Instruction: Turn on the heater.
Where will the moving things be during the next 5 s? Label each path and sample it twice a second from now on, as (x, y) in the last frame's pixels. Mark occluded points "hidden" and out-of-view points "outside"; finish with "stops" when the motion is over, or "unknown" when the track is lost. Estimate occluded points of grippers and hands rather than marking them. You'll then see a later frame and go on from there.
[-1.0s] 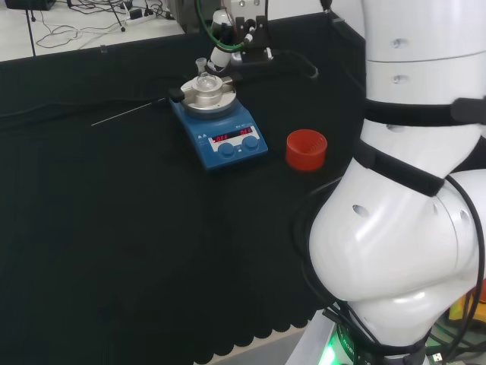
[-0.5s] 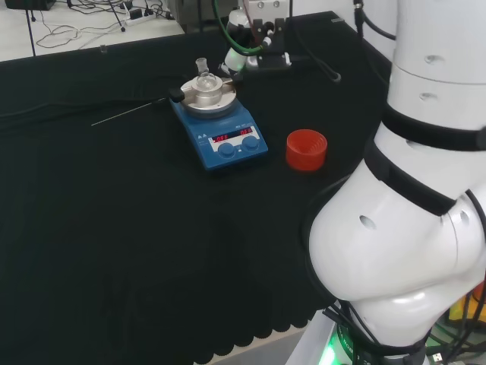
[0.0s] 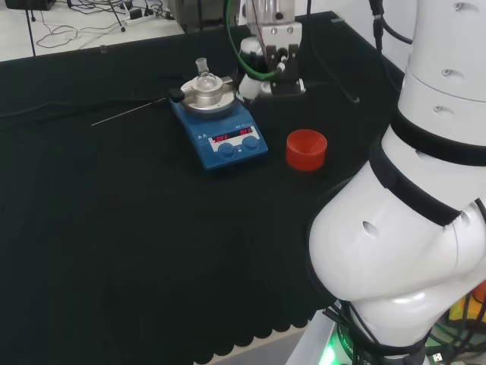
robot's hand: (242, 88) (242, 120) (246, 131) (247, 137) (245, 141) (247, 142) (246, 145) (244, 148) (248, 147) stops

